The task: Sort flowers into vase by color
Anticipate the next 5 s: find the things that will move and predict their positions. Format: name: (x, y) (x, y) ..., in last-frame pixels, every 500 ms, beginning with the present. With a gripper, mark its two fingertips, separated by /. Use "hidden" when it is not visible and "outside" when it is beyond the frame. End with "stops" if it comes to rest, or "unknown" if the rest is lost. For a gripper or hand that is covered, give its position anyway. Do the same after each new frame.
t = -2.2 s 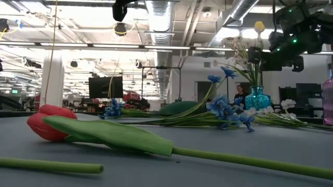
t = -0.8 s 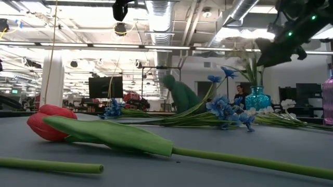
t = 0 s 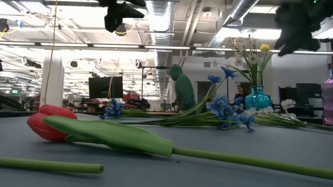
white flower bunch: (280, 118) (280, 118) (280, 118) (280, 118) (280, 118) (280, 119) (274, 115) (247, 90) (209, 43) hidden hidden
robot's left gripper: (144, 17)/(146, 7) (138, 27)/(138, 19) (138, 25)/(138, 19) (138, 23)/(136, 16) (137, 24)/(137, 17) (139, 27)/(140, 20) (141, 25)/(143, 17) (142, 24)/(143, 17) (142, 24)/(143, 17) (142, 23)/(143, 16) (141, 20)/(141, 11)
robot's right gripper: (275, 55)/(279, 63) (273, 31)/(278, 43) (278, 55)/(289, 63) (272, 109)/(284, 108) (279, 119)/(290, 115) (280, 134)/(296, 132) (279, 136)/(287, 136) (244, 114)/(245, 114) (198, 50)/(199, 52) outside outside

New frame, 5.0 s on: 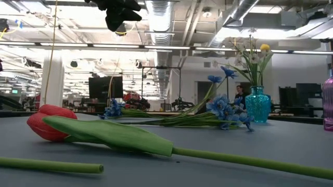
white flower bunch: hidden hidden (275, 15) (273, 20) (270, 27) (265, 37) (260, 46) (258, 49) (259, 50) (257, 64) (257, 64)
robot's left gripper: (141, 20)/(141, 11) (142, 26)/(144, 20) stops
robot's right gripper: outside outside (280, 11)/(281, 11) (276, 22)/(277, 23) (269, 39)/(271, 40) (265, 45)/(266, 46) (259, 53)/(260, 54) (257, 53)/(261, 54) (257, 54)/(267, 56) (263, 59)/(273, 61) (267, 36)/(275, 43)

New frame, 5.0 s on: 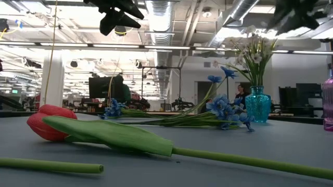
robot's left gripper: (141, 27)/(144, 20) (141, 27)/(143, 20) (127, 25)/(125, 15) outside outside outside outside outside outside outside outside
robot's right gripper: (267, 36)/(275, 43) outside outside outside outside outside outside outside outside outside outside

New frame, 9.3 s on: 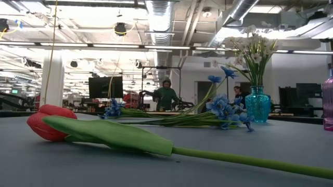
yellow tulip: hidden hidden hidden hidden (175, 28) (195, 32) (213, 33) (219, 34) (224, 35) (225, 41) (227, 45)
robot's left gripper: outside outside outside outside (178, 26)/(178, 26) (199, 32)/(199, 32) (219, 32)/(219, 32) (228, 38)/(228, 38) (231, 39)/(231, 39) (232, 43)/(232, 43) (234, 47)/(234, 47)
robot's right gripper: outside outside outside outside/(271, 6) (268, 44)/(279, 52) (270, 63)/(282, 68) (267, 58)/(278, 64) (267, 58)/(278, 64) (265, 49)/(274, 57) (263, 37)/(272, 46) (255, 12)/(261, 25)

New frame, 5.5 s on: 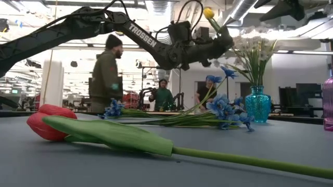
yellow tulip: (227, 41) (229, 44) (231, 44) (233, 45) (233, 45) (233, 45) (233, 45) (234, 45) (234, 46) (240, 45) (244, 47)
robot's left gripper: (234, 44)/(234, 44) (237, 48)/(237, 48) (239, 49)/(239, 49) (241, 51)/(241, 51) (241, 50)/(241, 50) (241, 51)/(241, 51) (241, 51)/(241, 51) (241, 51)/(241, 51) (239, 51)/(241, 50) (238, 51)/(242, 49) (237, 47)/(240, 45)
robot's right gripper: (255, 13)/(261, 25) (256, 13)/(261, 26) (254, 10)/(259, 23) (242, 1)/(247, 8) (228, 19)/(236, 21) (225, 27)/(230, 28) (221, 34)/(225, 34) (225, 34)/(226, 34) (229, 36)/(229, 36) (235, 34)/(235, 34) (237, 34)/(237, 34)

